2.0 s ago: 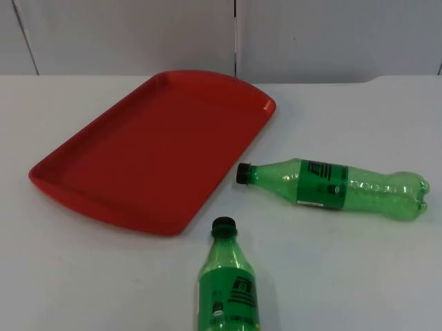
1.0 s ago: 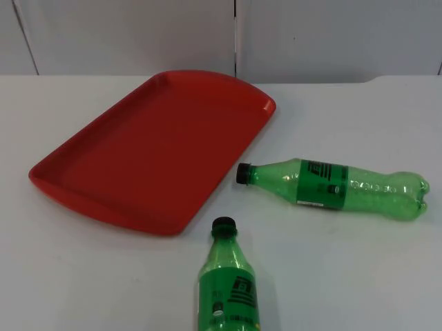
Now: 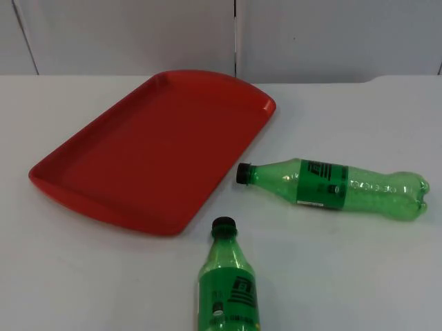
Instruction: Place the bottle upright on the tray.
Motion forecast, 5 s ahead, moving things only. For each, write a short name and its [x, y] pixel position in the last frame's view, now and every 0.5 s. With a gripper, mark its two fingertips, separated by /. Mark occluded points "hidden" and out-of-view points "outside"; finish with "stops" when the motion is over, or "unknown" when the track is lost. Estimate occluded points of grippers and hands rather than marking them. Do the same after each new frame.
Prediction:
robot's left gripper: outside outside outside [2, 155]/[92, 151] [72, 195]/[162, 197] [105, 218]/[193, 218] [131, 251]/[217, 253] [151, 265]/[234, 257] [177, 280]/[259, 273] [196, 311]/[275, 304] [198, 316]/[275, 310]

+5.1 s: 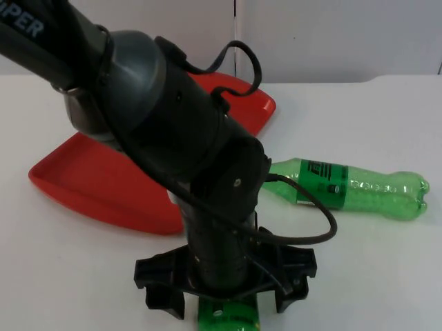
green plastic bottle: [229, 308] [230, 307] [234, 251] [219, 143] [131, 9] [82, 1] [87, 1] [101, 8] [122, 32] [128, 67] [131, 86]
robot's left gripper: [199, 316]/[276, 310] [217, 316]/[258, 312] [223, 294]/[265, 292] [226, 106]/[268, 104] outside outside outside outside outside [125, 55]/[151, 61] [127, 64]/[152, 70]

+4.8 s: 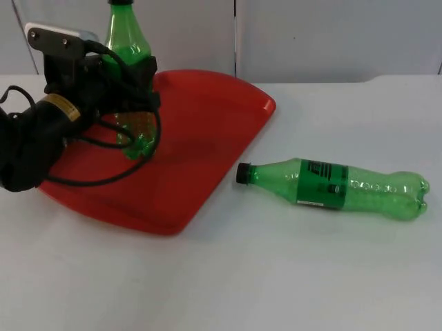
robot's left gripper: [127, 64]/[152, 70] [127, 64]/[152, 70] [124, 74]/[160, 83] [116, 79]/[163, 92] [94, 78]/[146, 91] [78, 69]/[134, 78] [24, 24]/[90, 26] outside outside outside outside

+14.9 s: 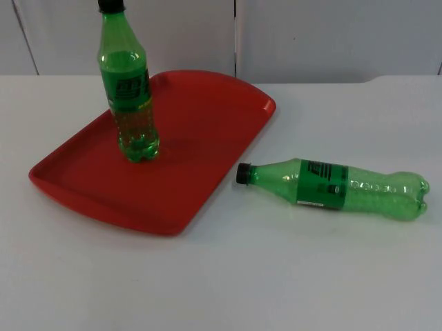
robot's right gripper: outside outside outside outside outside outside outside [360, 115]/[399, 94] [300, 165]/[319, 127] [300, 200]/[315, 163] [302, 208]/[309, 187]

